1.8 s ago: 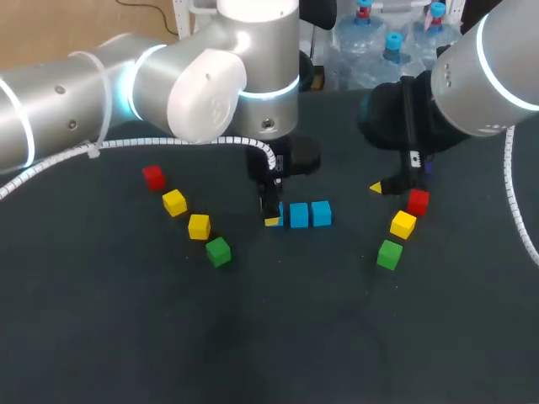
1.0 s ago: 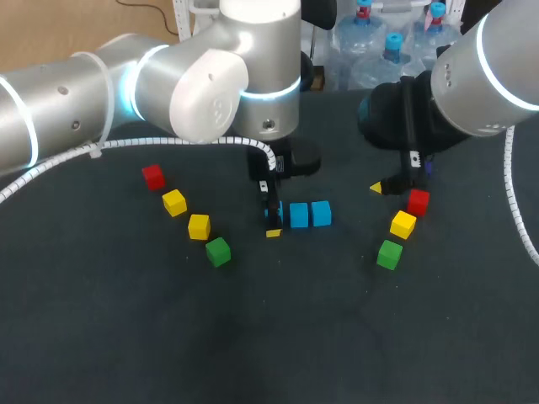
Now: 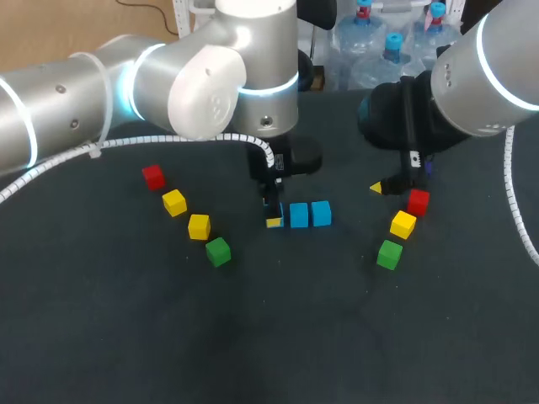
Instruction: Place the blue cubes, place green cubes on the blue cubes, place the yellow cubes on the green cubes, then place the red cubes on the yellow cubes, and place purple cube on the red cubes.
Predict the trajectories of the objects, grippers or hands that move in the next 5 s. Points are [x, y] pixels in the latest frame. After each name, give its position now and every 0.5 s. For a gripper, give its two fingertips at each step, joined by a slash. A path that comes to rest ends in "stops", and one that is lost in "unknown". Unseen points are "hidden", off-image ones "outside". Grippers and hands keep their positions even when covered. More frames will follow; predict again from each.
left gripper: [274, 224]/[273, 207] [274, 225]/[274, 208] [274, 225]/[275, 208] [275, 226]/[275, 207] [275, 228]/[275, 205] [273, 228]/[273, 202] [268, 226]/[267, 196] [264, 224]/[262, 191] [269, 234]/[269, 197] [274, 228]/[274, 200] [275, 222]/[275, 204]

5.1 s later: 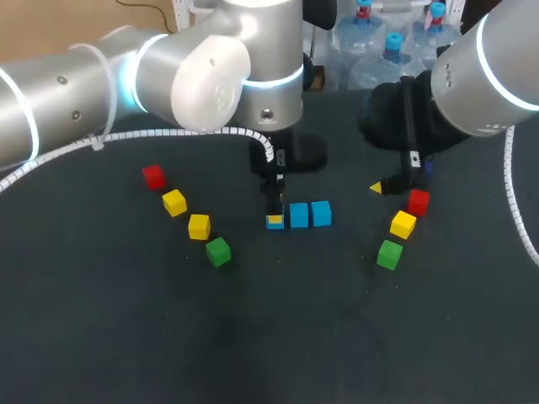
left gripper: [275, 221]/[275, 205] [277, 223]/[277, 207] [277, 224]/[277, 208] [276, 225]/[276, 209] [276, 223]/[276, 207] [276, 224]/[276, 206] [262, 205]/[257, 181] [248, 187]/[238, 156] [217, 167]/[195, 141] [205, 166]/[181, 141] [202, 167]/[179, 142]

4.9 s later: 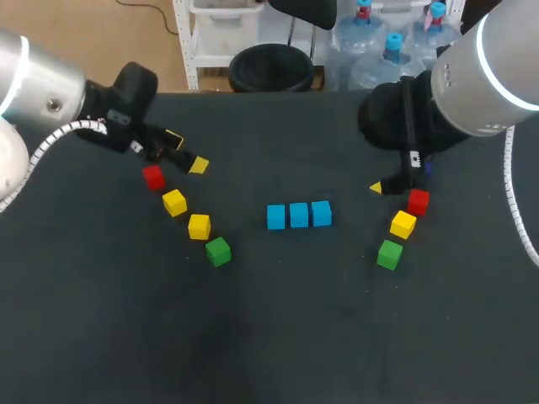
green cube: [389, 255] [389, 255] [389, 255] [389, 255] [389, 255] [389, 255] [389, 255] [389, 255] [392, 259] [391, 253] [374, 238]
right gripper: [371, 188]/[374, 145] [375, 179]/[367, 138] [402, 235]/[383, 196] [418, 264]/[397, 231] [417, 260]/[396, 227] [413, 264]/[391, 231] [410, 271]/[386, 238] [407, 278]/[381, 244] [401, 273]/[381, 249] [394, 261]/[378, 242] [376, 245]/[364, 226]

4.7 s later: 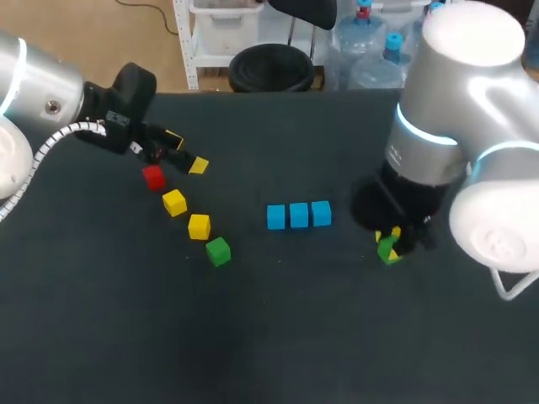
green cube: [390, 250] [366, 233] [342, 215] [324, 205] [318, 205] [313, 206] stops
right gripper: [392, 257]/[377, 238] [367, 239]/[357, 220] [342, 221]/[336, 201] [322, 209]/[320, 192] [316, 209]/[314, 193] [311, 209]/[310, 193] [309, 207]/[308, 191] [310, 206]/[309, 189] [310, 207]/[309, 191] [310, 211]/[309, 189] [312, 217]/[310, 184]

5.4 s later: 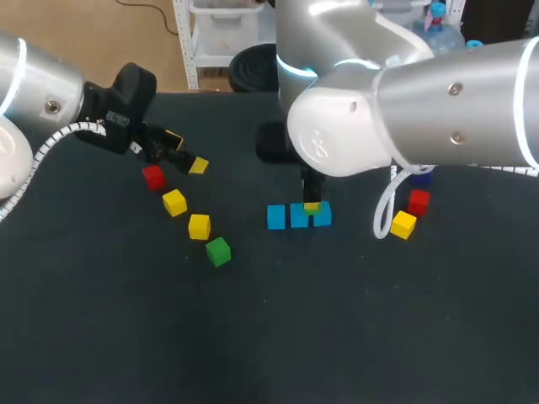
right gripper: [312, 207]/[311, 191] [312, 208]/[312, 192] [312, 209]/[311, 192] [312, 215]/[311, 187] [312, 211]/[311, 191] [312, 210]/[311, 193] [313, 210]/[312, 193] [314, 210]/[312, 193] [314, 213]/[312, 189] [315, 210]/[313, 173] [321, 185]/[319, 142]

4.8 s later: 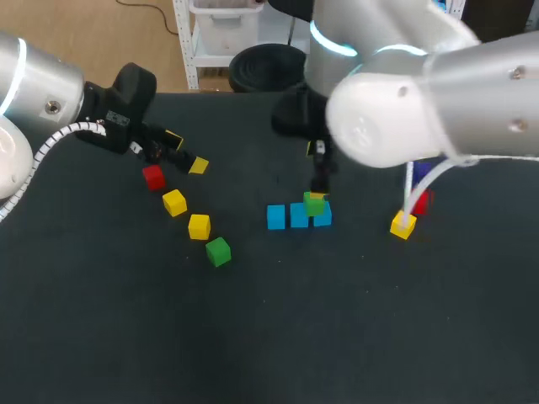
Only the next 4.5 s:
left gripper: [202, 167]/[179, 143] [202, 167]/[179, 143] [202, 167]/[179, 143] [202, 167]/[179, 143] [204, 182]/[185, 155] [210, 218]/[198, 186] [216, 254]/[211, 217] [223, 268]/[220, 228] [223, 266]/[221, 233] [221, 263]/[220, 237]
right gripper: [317, 197]/[313, 156] [327, 166]/[326, 122] [335, 140]/[339, 95] [339, 130]/[347, 86] stops

